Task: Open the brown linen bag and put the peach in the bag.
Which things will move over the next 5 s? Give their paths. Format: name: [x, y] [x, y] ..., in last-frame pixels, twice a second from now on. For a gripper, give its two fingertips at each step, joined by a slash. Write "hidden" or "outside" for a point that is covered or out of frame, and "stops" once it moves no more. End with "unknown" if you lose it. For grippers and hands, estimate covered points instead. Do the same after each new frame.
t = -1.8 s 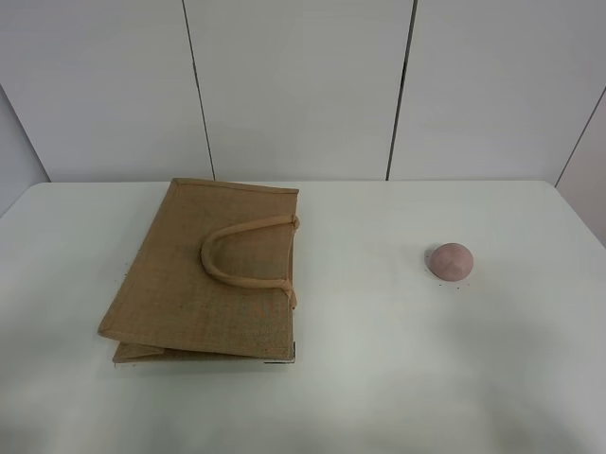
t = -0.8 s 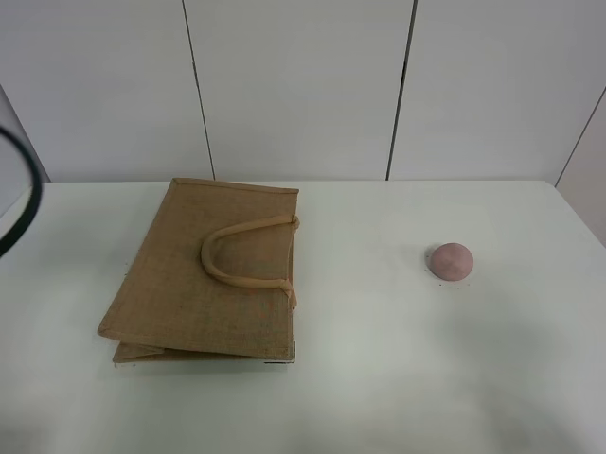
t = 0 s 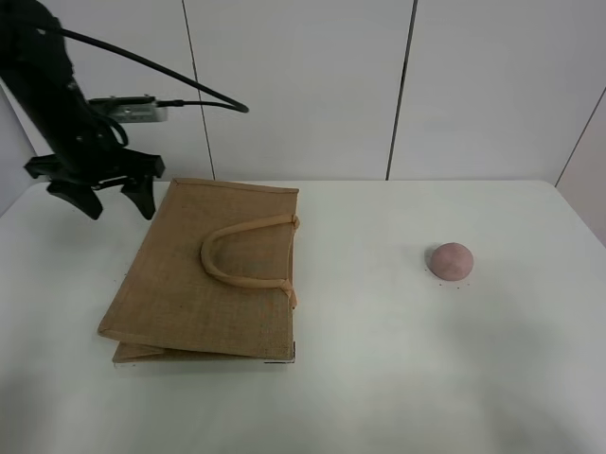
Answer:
brown linen bag: [210, 273] [210, 273] [210, 273] [211, 276] [211, 274] [212, 269] [212, 264] [219, 248] [224, 242] stops
left gripper: [96, 219]/[150, 219] [157, 238]/[205, 237] [184, 250]/[228, 249] [189, 262]/[231, 262] [189, 232]/[222, 233] [185, 178]/[207, 180] [181, 123]/[193, 126] [170, 72]/[180, 74] [165, 54]/[175, 56] stops
right gripper: outside outside outside outside outside outside outside outside outside [521, 244]/[604, 241] [473, 240]/[544, 236]

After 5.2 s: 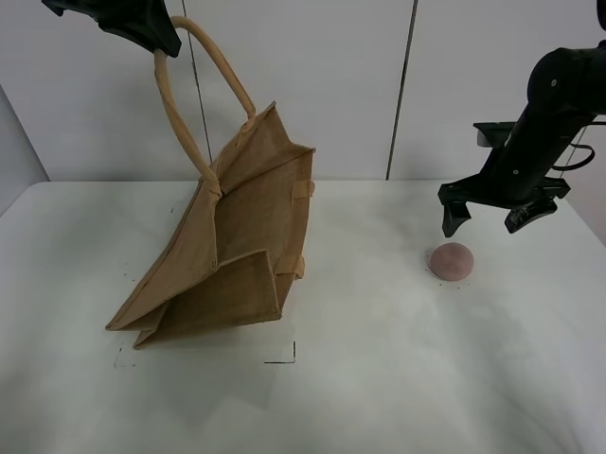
pink peach: [451, 262] [451, 262] [453, 253] [460, 218] [411, 174] [324, 175] [278, 200] [257, 217] [237, 235] [227, 242] [224, 242]
right gripper: [447, 237]/[510, 233] [435, 256]/[493, 253] [429, 263]/[477, 260] [450, 225]/[470, 218] [404, 181]/[409, 167] [314, 184]/[319, 168] [269, 205]/[276, 192] [253, 219]/[258, 207] [237, 233]/[241, 222] [259, 231]/[274, 220] [306, 219]/[342, 207]

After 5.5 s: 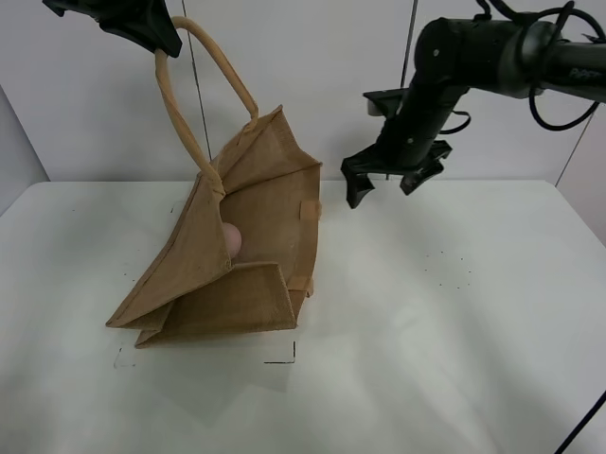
brown linen bag: [230, 244] [230, 244] [230, 244] [230, 244] [230, 244] [230, 244] [232, 251] [235, 261] [238, 270] stops
left gripper: [167, 55]/[177, 57] [167, 55]/[177, 57] [167, 55]/[177, 57] [167, 55]/[177, 57] [167, 55]/[177, 57] [167, 55]/[177, 57] [182, 93]/[192, 96] [206, 154]/[216, 157] [227, 209]/[239, 212] [210, 204]/[239, 205] [172, 191]/[210, 193]
right gripper: [352, 208]/[406, 194] [454, 199]/[515, 197] [473, 227]/[539, 226] [562, 329]/[585, 329] outside outside outside outside outside outside outside

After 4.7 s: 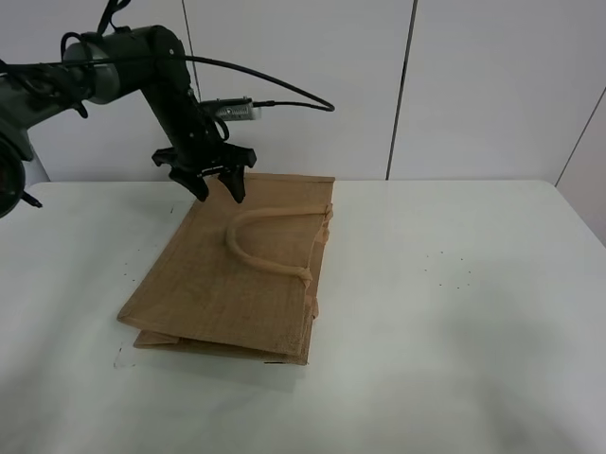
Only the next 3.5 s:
left gripper: [203, 201]/[240, 202] [148, 183]/[187, 185] [98, 183]/[139, 181] outside outside outside outside outside

